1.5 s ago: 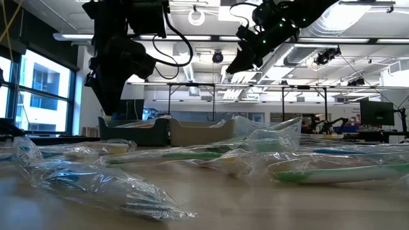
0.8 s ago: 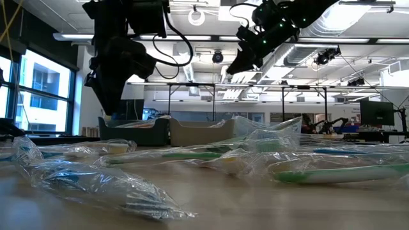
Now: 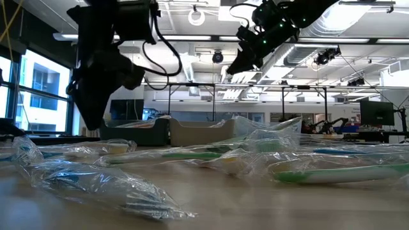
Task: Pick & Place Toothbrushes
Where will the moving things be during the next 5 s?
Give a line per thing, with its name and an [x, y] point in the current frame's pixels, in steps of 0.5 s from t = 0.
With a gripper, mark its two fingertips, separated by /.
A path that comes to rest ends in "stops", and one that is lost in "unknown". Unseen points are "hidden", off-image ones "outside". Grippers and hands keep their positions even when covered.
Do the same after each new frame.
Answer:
wrapped orange and white toothbrush: [75, 149] [73, 149] [70, 149] [68, 148] [65, 146] [60, 140] [73, 126] [111, 100] [128, 94] [138, 101] [139, 117]
robot's left gripper: [92, 127]/[96, 125] [92, 142]/[96, 140] [86, 150]/[90, 149] [86, 150]/[90, 150] [89, 150]/[89, 150] [87, 150]/[87, 150] [84, 123]/[84, 123] [129, 96]/[129, 96] [147, 82]/[147, 82] [151, 96]/[152, 96] [151, 114]/[151, 114]

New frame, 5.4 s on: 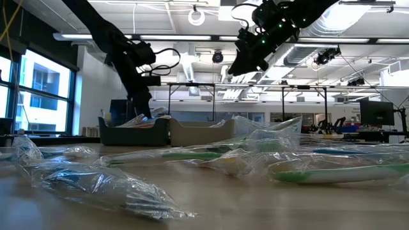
robot's left gripper: [149, 116]/[150, 117] [149, 115]/[151, 117] [149, 115]/[151, 117] [151, 114]/[154, 116] [154, 85]/[156, 83] [156, 58]/[157, 53] [156, 59]/[157, 53] [155, 60]/[158, 52] [155, 60]/[158, 52] [153, 62]/[157, 54] [152, 62]/[156, 55]
robot's right gripper: [229, 73]/[234, 76] [229, 73]/[233, 75] [229, 73]/[233, 75] [229, 73]/[233, 75] [227, 72]/[232, 75] [221, 68]/[225, 71] [228, 63]/[232, 69] [241, 57]/[241, 65] [263, 57]/[258, 69] [261, 110]/[256, 115] [265, 144]/[262, 145]

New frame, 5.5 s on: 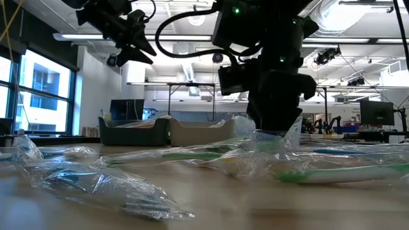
wrapped blue and white toothbrush: [336, 149] [336, 148] [334, 132] [284, 88] [246, 63] [231, 59] [224, 55] [211, 59] [204, 79] [205, 102] [208, 110]
robot's left gripper: [152, 63]/[156, 55] [152, 63]/[156, 55] [152, 63]/[156, 55] [152, 63]/[156, 55] [152, 62]/[156, 55] [152, 63]/[156, 55] [153, 62]/[157, 55] [139, 47]/[141, 43] [115, 43]/[118, 39] [105, 37]/[107, 32] [105, 38]/[107, 33]
robot's right gripper: [266, 160]/[262, 159] [264, 160]/[264, 160] [261, 137]/[261, 138] [237, 76]/[238, 77] [207, 31]/[208, 32] [207, 33]/[208, 33] [206, 29]/[207, 29] [201, 26]/[202, 27] [191, 47]/[192, 47] [191, 80]/[192, 80] [193, 89]/[193, 89]

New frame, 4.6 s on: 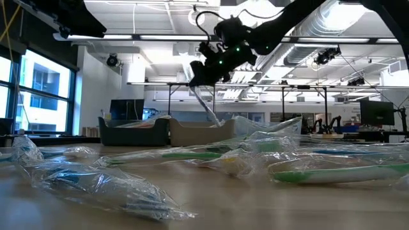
robot's left gripper: [105, 37]/[107, 32] [105, 38]/[107, 33] [98, 48]/[101, 44] [97, 49]/[100, 46] [97, 49]/[100, 46] [97, 49]/[100, 45] [98, 48]/[100, 44] [99, 47]/[103, 40] stops
robot's right gripper: [191, 84]/[192, 84] [193, 91]/[194, 91] [193, 92]/[193, 92] [192, 92]/[193, 92] [191, 93]/[196, 93] [189, 75]/[195, 75] [199, 34]/[204, 38] [213, 41]/[215, 45] [209, 32]/[211, 36] [201, 16]/[202, 17] [205, 4]/[205, 5]

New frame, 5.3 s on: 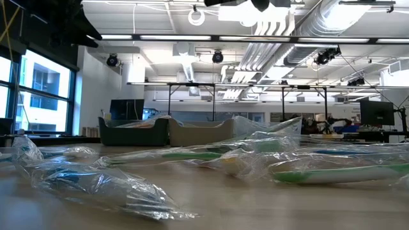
robot's left gripper: [99, 47]/[102, 40] [100, 43]/[102, 39] [98, 36]/[99, 34] [90, 22]/[90, 22] [99, 24]/[99, 24] [112, 40]/[112, 40] [117, 55]/[117, 55] [129, 83]/[129, 83] [121, 83]/[121, 83] [74, 93]/[74, 93] [58, 105]/[58, 105]
robot's right gripper: [206, 5]/[207, 5] [223, 7]/[223, 8] [231, 18]/[231, 18] [225, 24]/[225, 24] [220, 11]/[220, 11] [220, 13]/[220, 13] [220, 16]/[220, 17] [221, 19]/[221, 19] [224, 28]/[224, 28] [226, 33]/[226, 33] [232, 44]/[232, 44]

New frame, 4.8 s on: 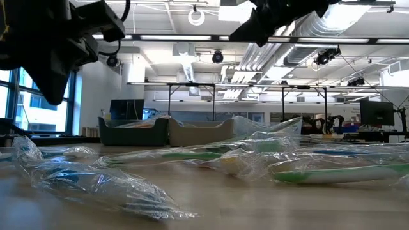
wrapped light blue toothbrush: [40, 155] [40, 155] [40, 155] [40, 156] [42, 158] [43, 159] [43, 159] [42, 159] [52, 143] [65, 123] [72, 111]
wrapped teal blue toothbrush: [99, 183] [99, 183] [99, 183] [100, 183] [107, 187] [111, 189] stops
robot's left gripper: [57, 101]/[57, 101] [46, 106]/[48, 105] [49, 115]/[72, 109] [45, 162]/[69, 157] [42, 175]/[68, 171] [48, 175]/[66, 172] [51, 174]/[52, 174] [51, 174]/[53, 174] [60, 172]/[62, 172] [67, 125]/[67, 125] [133, 85]/[134, 85]
robot's right gripper: [229, 40]/[229, 40] [234, 47]/[234, 47] stops

